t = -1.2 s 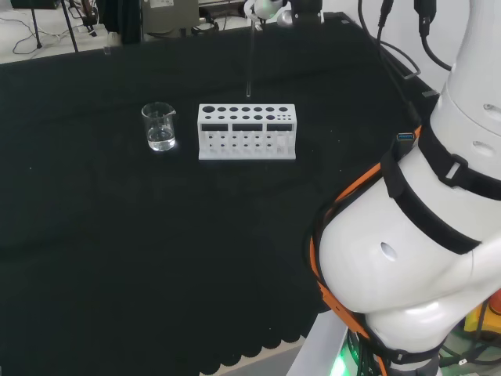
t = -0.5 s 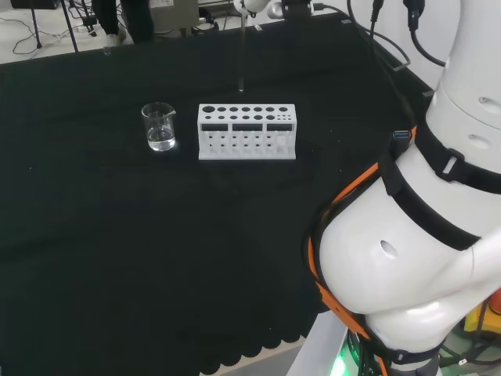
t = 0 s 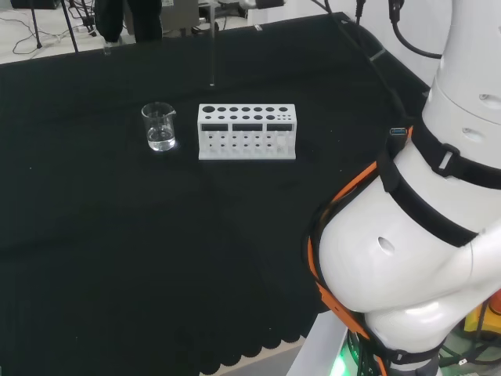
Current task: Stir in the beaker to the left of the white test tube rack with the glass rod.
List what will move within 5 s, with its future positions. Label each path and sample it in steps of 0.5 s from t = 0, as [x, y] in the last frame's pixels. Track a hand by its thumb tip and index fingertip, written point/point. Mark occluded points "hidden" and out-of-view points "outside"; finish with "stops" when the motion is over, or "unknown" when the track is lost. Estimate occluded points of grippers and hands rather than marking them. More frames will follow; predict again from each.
glass rod: [212, 41] [190, 35] [174, 44] [161, 53] [155, 61] [155, 68] [158, 75] [163, 83] [169, 92] [160, 102] [149, 102]
five-fingered robot hand: [217, 2]/[209, 0] outside [171, 7]/[163, 3] [163, 14]/[155, 9] [156, 21]/[148, 16] [156, 28]/[149, 23] [160, 36]/[152, 31] [165, 46]/[158, 41] [172, 56]/[166, 51] [162, 66]/[155, 61] [150, 67]/[142, 62]

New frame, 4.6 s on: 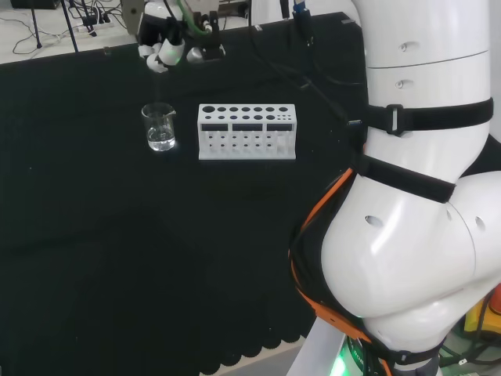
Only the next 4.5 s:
glass rod: [158, 103] [146, 101] [157, 97] [152, 98] [147, 99] [161, 96] [165, 100] [157, 101] [155, 102] [165, 103]
five-fingered robot hand: [159, 68]/[152, 63] [147, 67]/[140, 62] [156, 63]/[149, 57] [151, 63]/[145, 58] [147, 64]/[140, 59] [161, 61]/[154, 56] [165, 65]/[158, 60] [157, 66]/[150, 62] [155, 67]/[148, 62] [167, 68]/[161, 63]

